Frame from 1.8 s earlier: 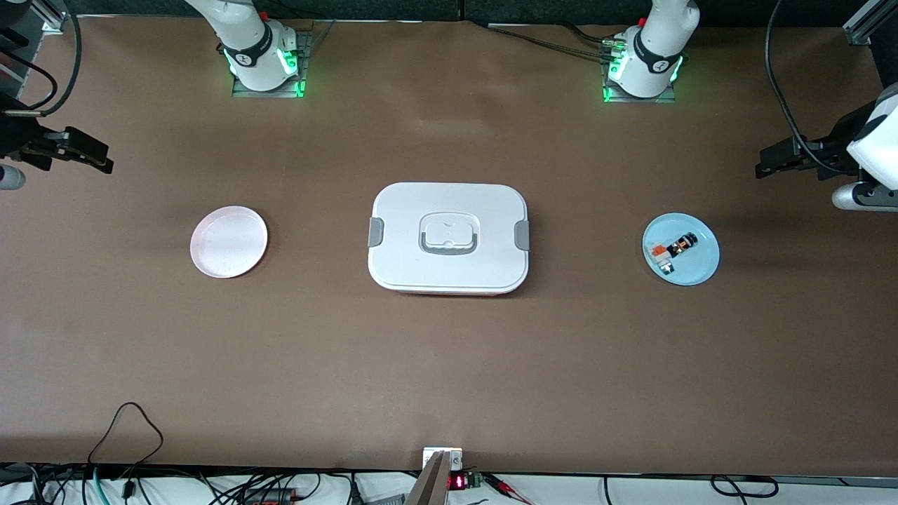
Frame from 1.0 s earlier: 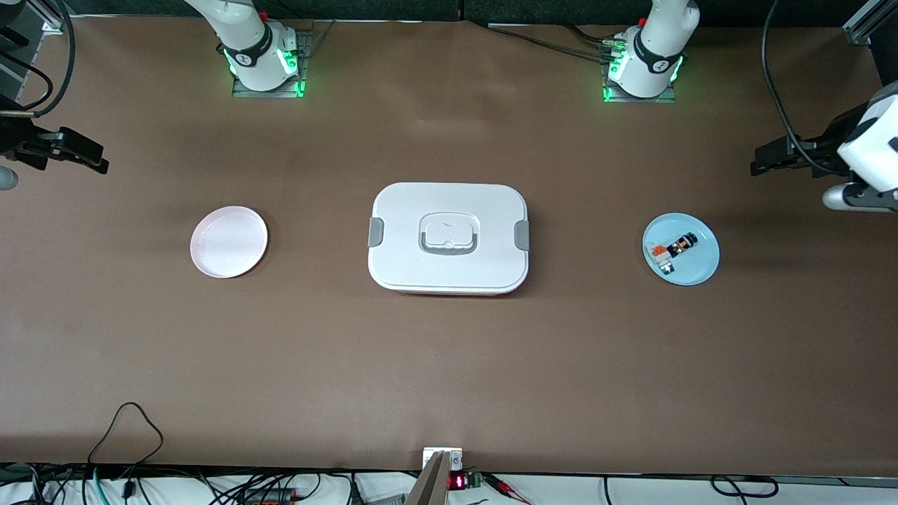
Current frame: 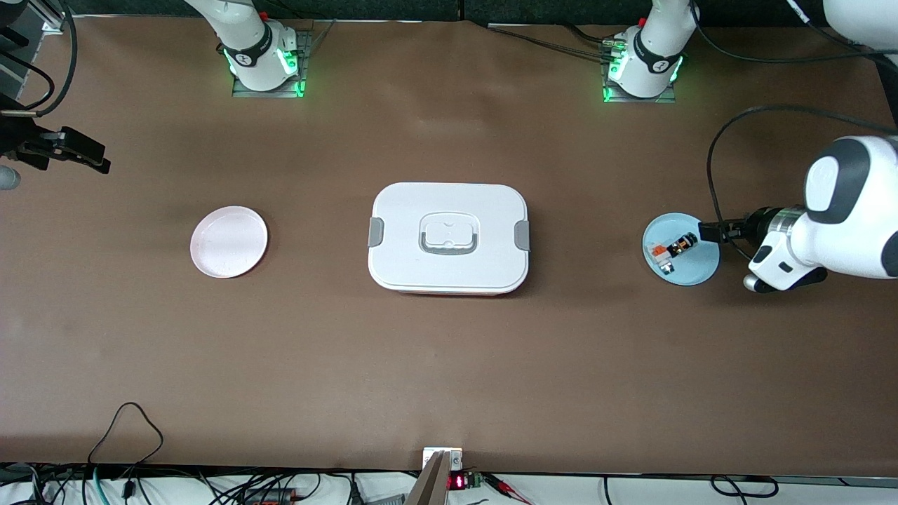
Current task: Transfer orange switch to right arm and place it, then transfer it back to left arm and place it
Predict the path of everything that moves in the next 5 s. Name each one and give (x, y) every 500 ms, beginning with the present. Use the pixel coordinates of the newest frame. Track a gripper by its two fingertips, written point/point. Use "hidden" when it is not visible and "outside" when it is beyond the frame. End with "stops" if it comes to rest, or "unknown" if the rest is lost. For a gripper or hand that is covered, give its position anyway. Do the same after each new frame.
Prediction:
robot's left gripper: (700, 228)/(742, 219) (698, 233)/(737, 221) (694, 247)/(729, 228) (682, 260)/(712, 239) (673, 255)/(703, 234) stops
robot's right gripper: (45, 163)/(102, 167) (40, 163)/(99, 166) (35, 160)/(95, 164) (44, 161)/(103, 163) (45, 161)/(105, 163) (45, 160)/(104, 162) (52, 159)/(110, 160) (58, 157)/(116, 158) stops

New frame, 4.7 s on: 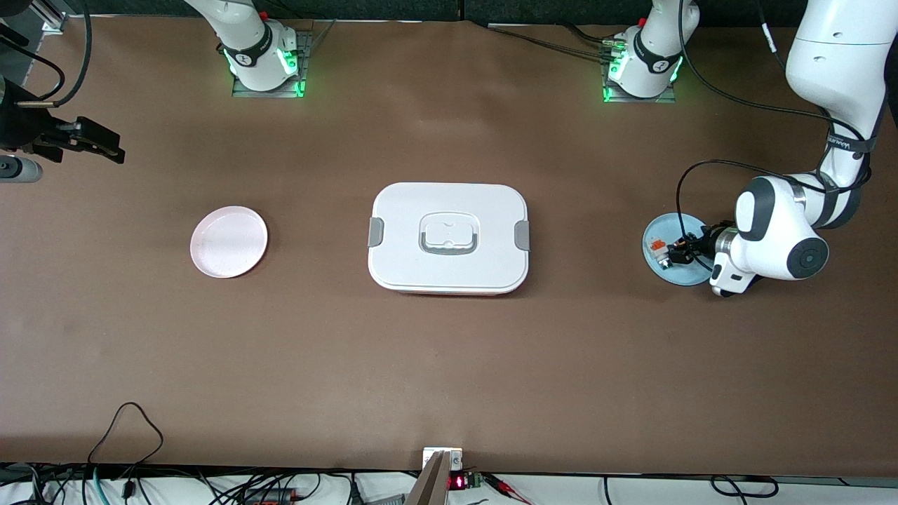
orange and black switch: (682, 247) (683, 247) (683, 247) (683, 247) (683, 247) (691, 246) (677, 233) (608, 207) (520, 182) (460, 168) (431, 154)
robot's left gripper: (670, 249)/(701, 232) (672, 248)/(699, 235) (674, 246)/(698, 235) (674, 246)/(698, 235) (674, 244)/(698, 234) (685, 243)/(711, 235) (685, 232)/(714, 235) (608, 201)/(635, 217) (510, 162)/(533, 190) (448, 142)/(472, 177) (425, 131)/(449, 168)
robot's right gripper: (60, 156)/(117, 157) (63, 156)/(120, 157) (64, 156)/(121, 157) (65, 156)/(123, 156) (66, 156)/(123, 156) (66, 156)/(123, 156) (92, 154)/(147, 151) (139, 153)/(185, 140) (207, 155)/(235, 133) (259, 160)/(276, 141) (309, 148)/(318, 144)

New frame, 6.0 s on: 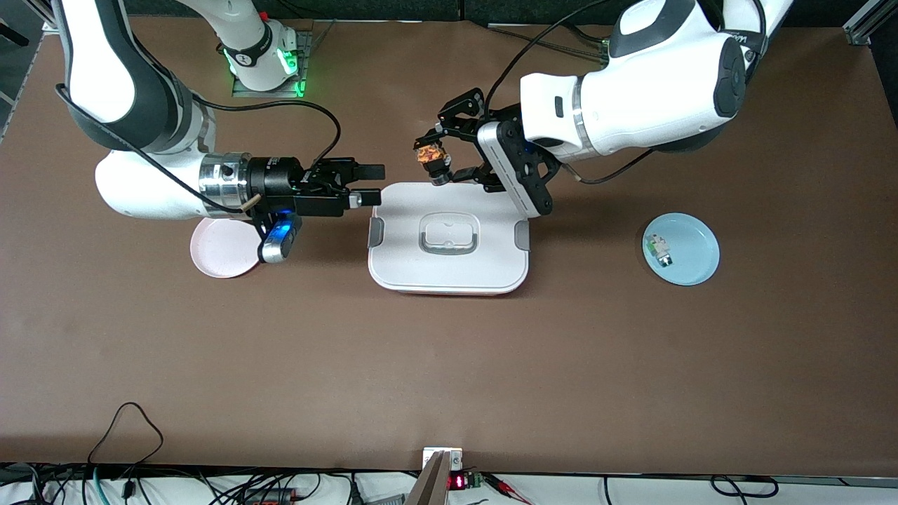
orange and black switch: (435, 161) (437, 164) (440, 169) (448, 179) (449, 181) (448, 180) (448, 183) (448, 184) (448, 184) (444, 188) (435, 190)
robot's left gripper: (427, 138)/(451, 174) (428, 139)/(452, 175) (431, 143)/(455, 179) (441, 157)/(465, 190) (441, 157)/(465, 191) (439, 157)/(464, 191) (440, 159)/(464, 192) (440, 160)/(465, 193) (440, 160)/(465, 194) (441, 156)/(474, 200) (484, 149)/(514, 190)
robot's right gripper: (385, 171)/(382, 193) (404, 172)/(399, 200) (416, 175)/(412, 205) (416, 166)/(412, 197) (431, 160)/(427, 193) (441, 163)/(434, 197) (453, 163)/(447, 191) (457, 171)/(454, 181) (457, 173)/(455, 181) (455, 175)/(453, 181) (446, 178)/(446, 181)

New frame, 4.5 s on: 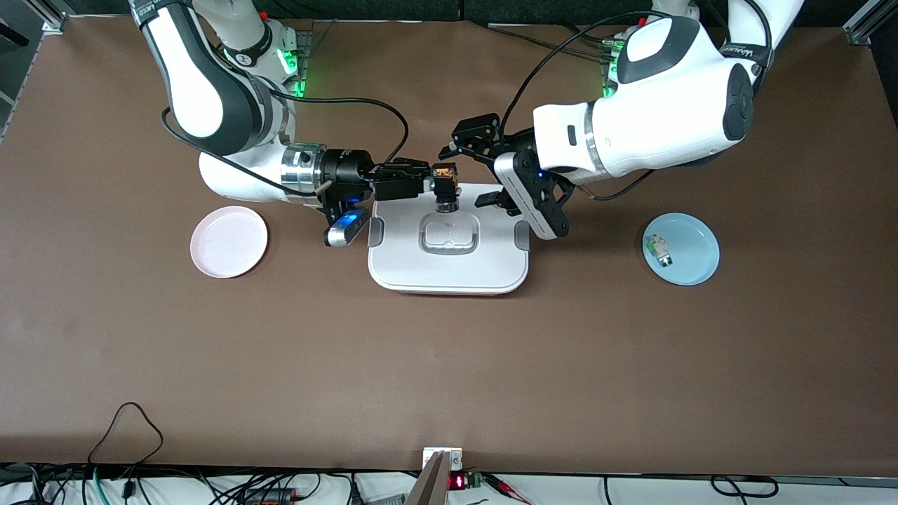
orange and black switch: (445, 188) (438, 189) (387, 206) (326, 222) (265, 238) (236, 238) (207, 237) (216, 235) (221, 235) stops
robot's left gripper: (441, 155)/(474, 199) (475, 150)/(506, 192) (569, 144)/(607, 180) (686, 186)/(737, 205) (738, 187)/(796, 189) (756, 195)/(813, 191) (752, 197)/(810, 193) (754, 202)/(812, 196) (784, 192)/(843, 188) (796, 187)/(856, 185) (797, 187)/(856, 184)
robot's right gripper: (456, 175)/(453, 181) (448, 177)/(448, 180) (392, 198)/(397, 198) (324, 219)/(335, 215) (247, 234)/(259, 223) (201, 238)/(208, 223) (190, 245)/(193, 230) (202, 244)/(203, 231) (209, 243)/(209, 230) (213, 244)/(213, 232) (219, 242)/(219, 229)

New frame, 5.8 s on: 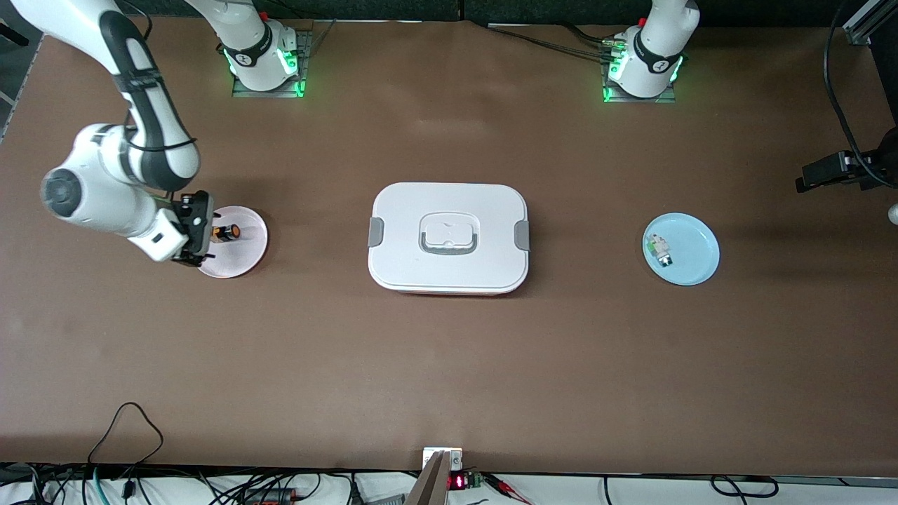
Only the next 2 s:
robot's left gripper: (799, 187)/(858, 185) (798, 187)/(857, 185) (797, 184)/(856, 183) (786, 167)/(848, 169) (787, 154)/(849, 155)
robot's right gripper: (207, 255)/(213, 218) (197, 258)/(223, 221) (194, 219)/(235, 201) (134, 181)/(190, 176) (52, 183)/(116, 189)

